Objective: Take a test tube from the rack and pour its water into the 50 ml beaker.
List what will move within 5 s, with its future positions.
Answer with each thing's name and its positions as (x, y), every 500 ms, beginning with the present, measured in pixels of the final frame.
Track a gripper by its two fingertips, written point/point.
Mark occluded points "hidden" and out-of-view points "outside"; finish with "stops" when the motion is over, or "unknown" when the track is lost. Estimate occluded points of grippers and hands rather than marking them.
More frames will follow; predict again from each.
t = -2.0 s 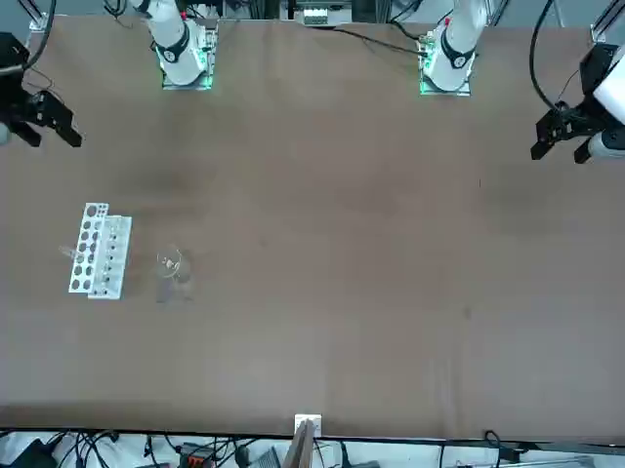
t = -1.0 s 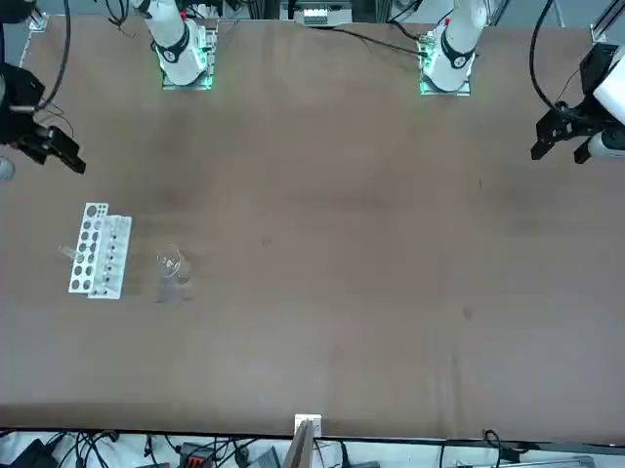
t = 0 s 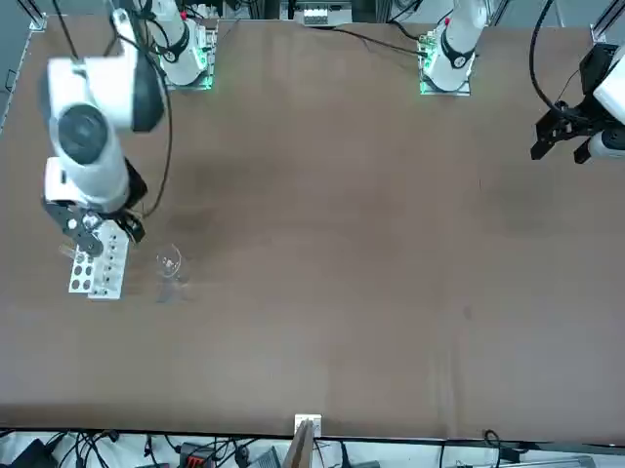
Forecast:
left gripper: (138, 239)/(106, 214) (122, 261)/(104, 230) (99, 267)/(96, 230) (73, 266)/(79, 230) (68, 269)/(74, 234) (63, 270)/(69, 237) (61, 270)/(67, 239) (63, 270)/(68, 240) (61, 269)/(65, 241) stops

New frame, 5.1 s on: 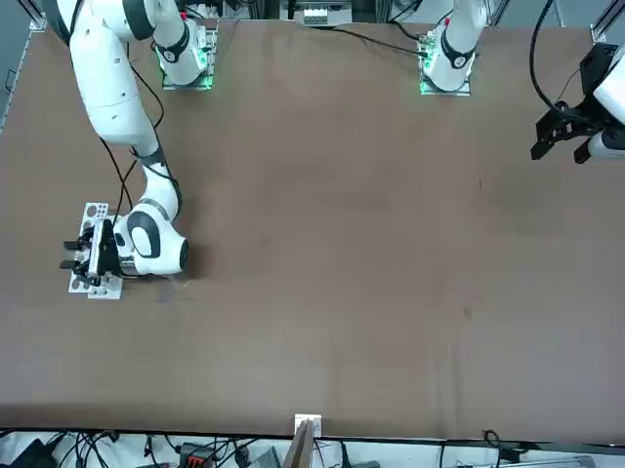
clear glass test tube: (83, 257) (82, 258) (79, 258) (64, 257) (52, 253) hidden hidden hidden (195, 242) stops
left gripper: (61, 265)/(64, 245) (59, 264)/(62, 246) (54, 263)/(57, 247) (37, 263)/(41, 245) (20, 258)/(25, 239) (58, 252)/(62, 234) (111, 250)/(113, 232) (150, 252)/(150, 234) (177, 255)/(175, 237) (182, 255)/(177, 238) (185, 253)/(179, 237)

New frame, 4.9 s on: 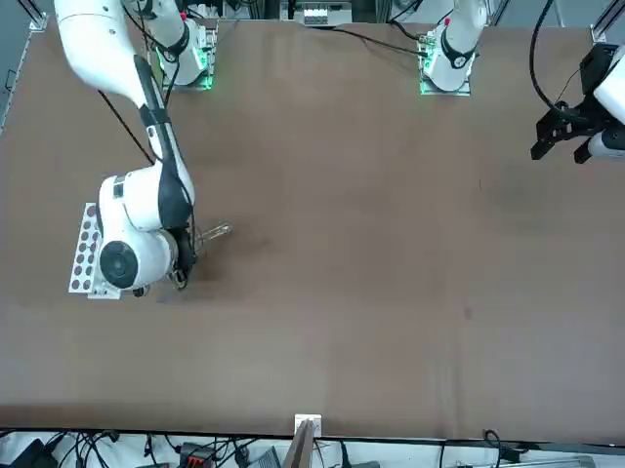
clear glass test tube: (199, 240) (196, 237) (193, 235) (192, 234) (191, 233) (190, 233) (190, 232) (189, 234) (182, 238) (171, 245) (129, 237)
left gripper: (185, 254)/(179, 237) (187, 251)/(180, 235) (188, 249)/(182, 234) (188, 248)/(182, 233) (187, 247)/(181, 232) (187, 247)/(181, 232) (186, 247)/(180, 234) (185, 250)/(179, 235) (176, 252)/(171, 237) (156, 256)/(152, 240) (107, 249)/(106, 232)

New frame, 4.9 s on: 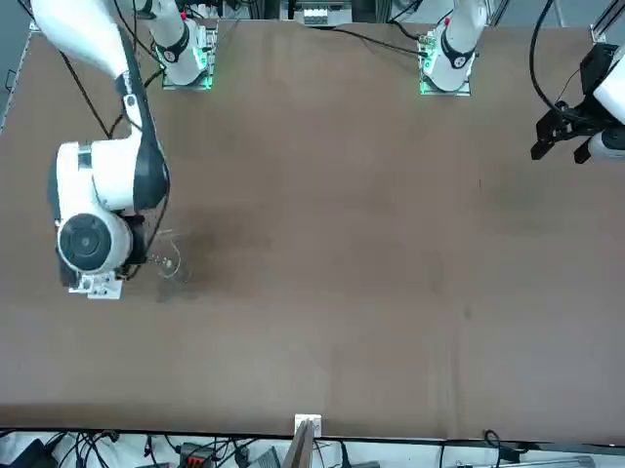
clear glass test tube: (140, 239) (119, 235) hidden hidden hidden hidden hidden hidden hidden hidden hidden
left gripper: (119, 252)/(117, 234) (77, 247)/(79, 230) (42, 249)/(48, 230) (16, 249)/(25, 231) (20, 247)/(29, 231) (23, 245)/(34, 229) (30, 241)/(40, 226) (31, 244)/(41, 228) (34, 244)/(44, 229) (38, 245)/(48, 230) (43, 247)/(52, 232)

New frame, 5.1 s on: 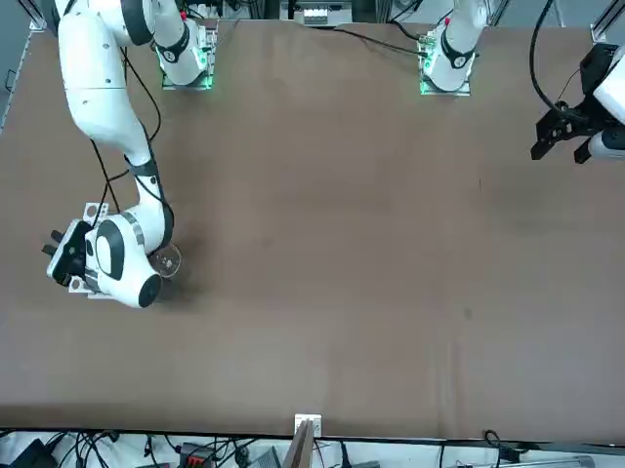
left gripper: (44, 248)/(53, 233) (47, 250)/(57, 235) (48, 250)/(57, 235) (50, 252)/(59, 236) (52, 253)/(61, 237) (53, 253)/(61, 238) (53, 253)/(61, 238) (53, 254)/(61, 238) (54, 254)/(62, 238) (55, 260)/(67, 233) (53, 264)/(66, 228)

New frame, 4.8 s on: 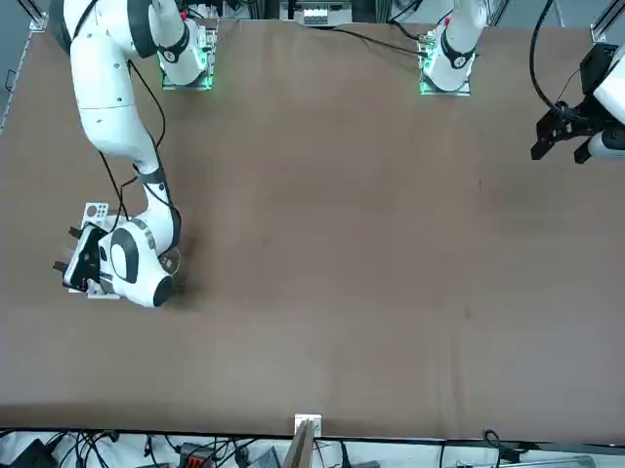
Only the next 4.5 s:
left gripper: (55, 264)/(70, 230) (52, 263)/(62, 225) (49, 262)/(53, 220) (52, 255)/(48, 213) (71, 228)/(53, 201) (90, 202)/(59, 188) (87, 176)/(51, 171) (85, 151)/(43, 153) (84, 141)/(42, 145) (84, 139)/(43, 143)

